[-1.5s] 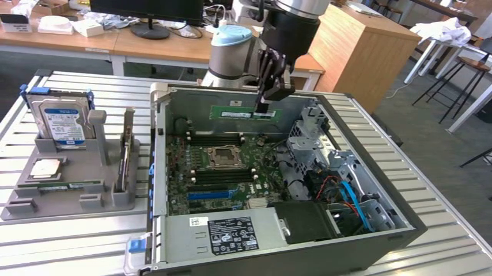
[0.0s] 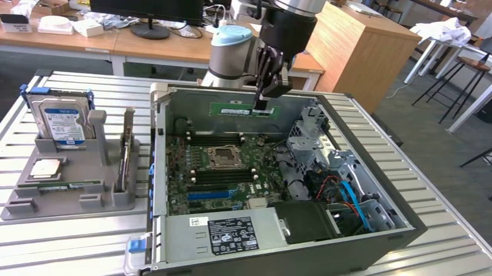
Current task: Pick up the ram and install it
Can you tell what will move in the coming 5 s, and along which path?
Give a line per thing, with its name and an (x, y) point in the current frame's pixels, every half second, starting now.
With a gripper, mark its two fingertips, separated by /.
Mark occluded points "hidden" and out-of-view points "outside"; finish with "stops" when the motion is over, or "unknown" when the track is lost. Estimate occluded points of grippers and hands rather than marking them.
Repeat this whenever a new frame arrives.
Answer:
green RAM stick: (244, 111) (243, 114) (243, 118) (242, 121) (241, 124) (239, 127) (238, 130) (237, 132) (237, 134) stops
black robot gripper: (259, 110)/(259, 107) (258, 114)/(258, 111) (257, 117)/(257, 114) (256, 121)/(256, 118) (255, 124)/(255, 121) (254, 127)/(254, 124) (253, 130)/(253, 126) (252, 132)/(252, 129) (251, 134)/(251, 131) stops

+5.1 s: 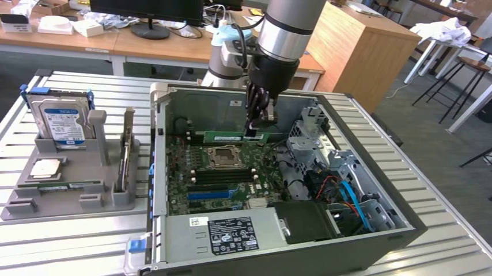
green RAM stick: (235, 137) (235, 137) (235, 137) (235, 137) (234, 136) (234, 136) (233, 138) (233, 140) (232, 143) (232, 146) (231, 148)
black robot gripper: (250, 137)/(250, 134) (249, 137)/(249, 134) (249, 137)/(249, 134) (248, 137)/(248, 133) (248, 136)/(248, 133) (248, 136)/(248, 133) (247, 138)/(247, 135) (247, 140)/(247, 137) (246, 143)/(246, 140) (245, 146)/(245, 143) (244, 148)/(244, 145)

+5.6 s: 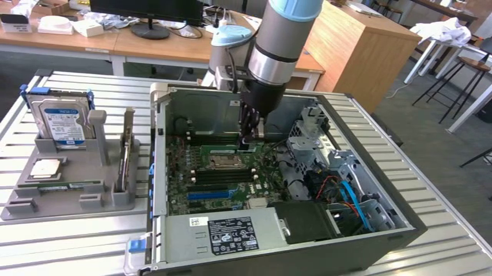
green RAM stick: (230, 151) (229, 152) (229, 153) (229, 154) (230, 156) (231, 157) (230, 157) (229, 159) (229, 161) stops
black robot gripper: (243, 151)/(243, 148) (243, 152)/(243, 149) (242, 153)/(242, 150) (243, 154)/(243, 151) (243, 156)/(243, 153) (244, 157)/(244, 154) (244, 157)/(244, 154) (243, 159)/(243, 156) (243, 161)/(243, 157) stops

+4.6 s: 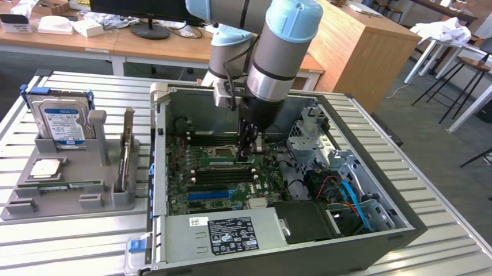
green RAM stick: (228, 163) (228, 165) (228, 166) (228, 168) (228, 169) stops
black robot gripper: (242, 163)/(242, 159) (242, 165)/(242, 162) (242, 166)/(242, 163) (241, 168)/(241, 165) (241, 169)/(241, 166) stops

